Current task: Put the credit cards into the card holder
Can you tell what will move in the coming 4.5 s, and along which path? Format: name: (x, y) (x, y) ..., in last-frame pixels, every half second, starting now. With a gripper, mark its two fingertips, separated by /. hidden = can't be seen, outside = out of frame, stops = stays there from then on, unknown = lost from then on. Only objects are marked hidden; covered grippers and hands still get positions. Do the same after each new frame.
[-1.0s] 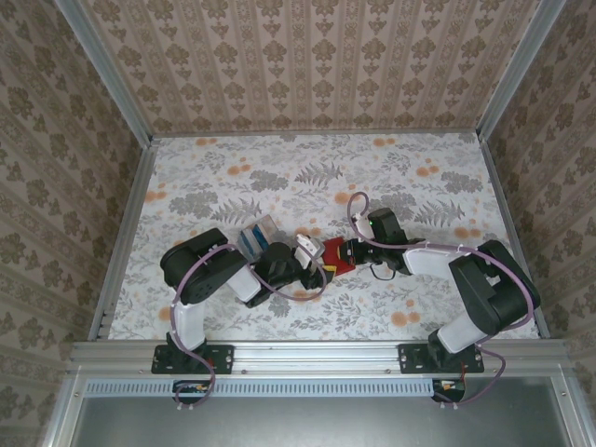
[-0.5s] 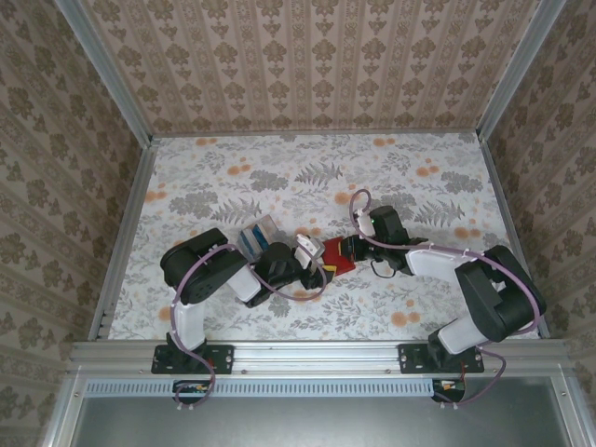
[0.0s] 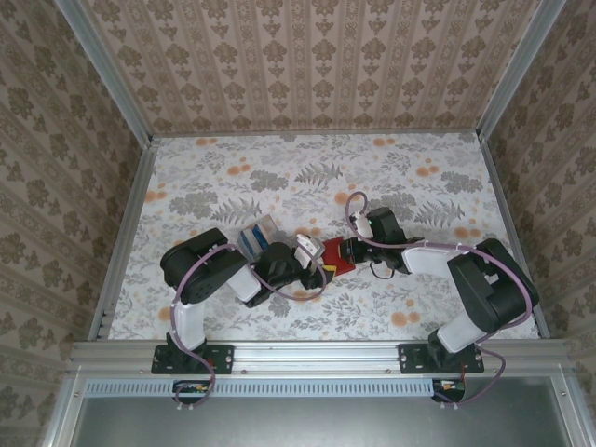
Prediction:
robot's left gripper: (323, 254)/(335, 268) (323, 254)/(335, 268) (322, 253)/(334, 267) (316, 249)/(329, 261) (312, 227)/(326, 242) (236, 204)/(267, 219) (177, 231)/(211, 232) (176, 222)/(208, 220) (175, 213)/(207, 211) (176, 214)/(208, 212)
robot's right gripper: (339, 250)/(339, 250) (337, 252)/(337, 252) (340, 253)/(340, 253) (336, 252)/(337, 252) (334, 226)/(355, 223) (389, 211)/(425, 211) (402, 229)/(437, 226) (400, 210)/(433, 210) (399, 204)/(431, 204) (399, 205)/(431, 205)

